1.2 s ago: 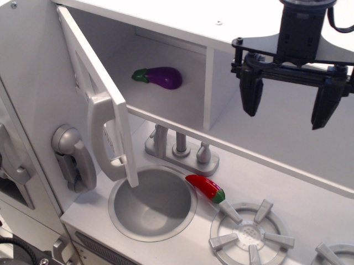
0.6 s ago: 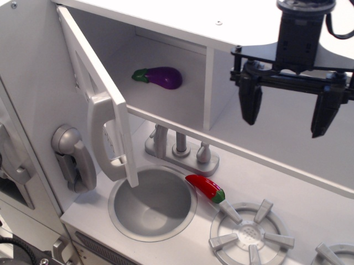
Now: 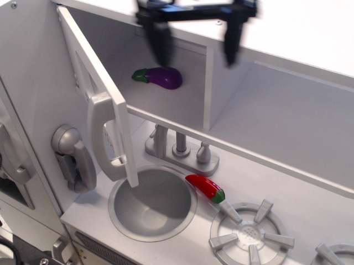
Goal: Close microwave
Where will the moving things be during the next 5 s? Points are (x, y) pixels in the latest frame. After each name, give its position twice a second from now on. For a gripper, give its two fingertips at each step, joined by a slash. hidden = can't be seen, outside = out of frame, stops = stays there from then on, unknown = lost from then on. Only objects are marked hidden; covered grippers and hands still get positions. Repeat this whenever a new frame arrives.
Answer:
white microwave door: (98, 98) (98, 98) (98, 98) (98, 98) (112, 92) (123, 85) (128, 82) (128, 82) (130, 80) (134, 76) (138, 72)
black robot gripper: (165, 67)/(230, 66) (93, 44)/(149, 41) (68, 48)/(121, 47) (59, 65)/(112, 64) (95, 76)/(147, 72) (139, 71)/(194, 63) (140, 68)/(198, 61) (83, 75)/(138, 73) (62, 66)/(114, 62) (81, 64)/(131, 59) (99, 61)/(148, 56)

